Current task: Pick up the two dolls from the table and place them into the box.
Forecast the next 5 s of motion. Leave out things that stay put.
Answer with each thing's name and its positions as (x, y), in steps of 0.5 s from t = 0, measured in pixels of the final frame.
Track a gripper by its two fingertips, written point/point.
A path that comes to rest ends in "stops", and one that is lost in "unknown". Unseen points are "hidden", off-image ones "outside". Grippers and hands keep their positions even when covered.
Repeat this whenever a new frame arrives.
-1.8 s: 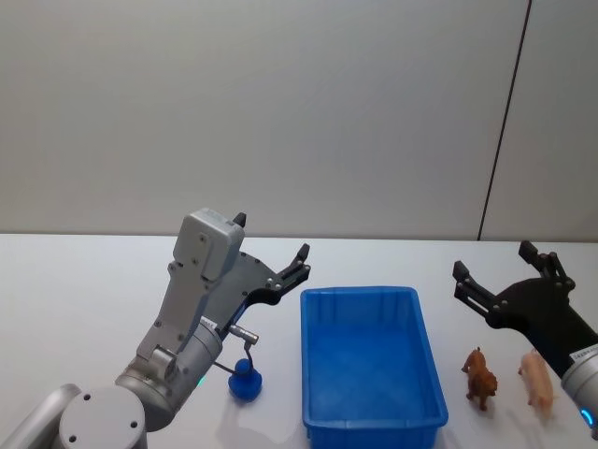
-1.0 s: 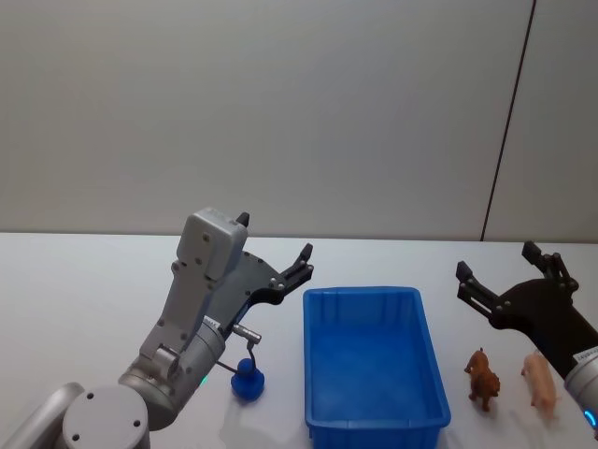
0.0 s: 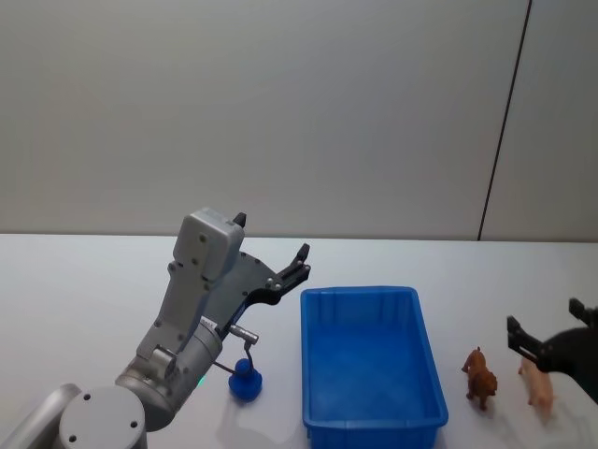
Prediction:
pink toy pig: (537, 382) (537, 382) (537, 382) (537, 382) (534, 360) (531, 338) (523, 310) (467, 278) (402, 298) (371, 381) (366, 400)
right gripper: (511, 319)/(574, 301) (529, 357)/(590, 343) (524, 373)/(582, 361) (521, 380)/(577, 372) (520, 360)/(565, 353) (518, 341)/(553, 334) (512, 315)/(538, 308) (457, 285)/(482, 276) (393, 308)/(418, 294) (366, 329)/(405, 305) (398, 330)/(449, 303)

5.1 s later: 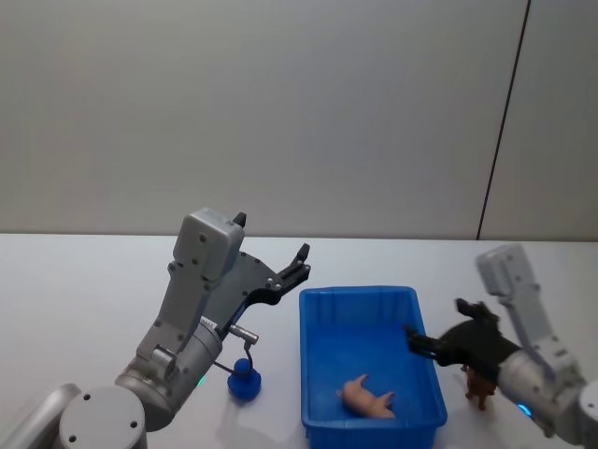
brown toy lion: (480, 378) (480, 378) (480, 378) (480, 378) (485, 374) (467, 325) (425, 345) (383, 365) (397, 384) stops
left gripper: (242, 215)/(306, 246) (242, 215)/(306, 246) (244, 215)/(308, 246) (246, 215)/(309, 246) (246, 215)/(309, 246) (242, 215)/(306, 246) (242, 215)/(306, 246) (242, 215)/(306, 246) (242, 215)/(306, 246) (243, 216)/(307, 247) (241, 233)/(302, 264)
right gripper: (407, 329)/(460, 302) (454, 346)/(508, 326) (457, 372)/(509, 353) (462, 388)/(506, 373) (474, 382)/(501, 371) (457, 337)/(485, 326) (413, 328)/(443, 312) (369, 320)/(402, 298) (376, 320)/(420, 292) (400, 314)/(449, 284) (416, 310)/(467, 281)

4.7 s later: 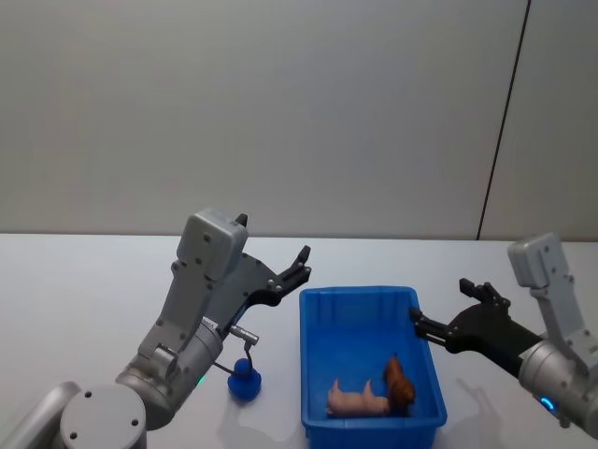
round blue toy: (246, 381) (246, 381) (246, 381) (246, 381) (246, 381) (246, 381) (246, 381) (246, 381) (249, 369) (253, 337) (297, 273)
left gripper: (244, 216)/(307, 248) (239, 244)/(298, 275) (233, 273)/(288, 303) (228, 301)/(278, 330) (229, 321)/(277, 350) (231, 341)/(276, 370) (232, 354)/(275, 383) (237, 360)/(270, 384) (243, 353)/(266, 370) (248, 322)/(269, 338) (291, 259)/(310, 274)
right gripper: (413, 311)/(463, 282) (419, 309)/(470, 281) (424, 307)/(476, 280) (430, 306)/(482, 279) stops

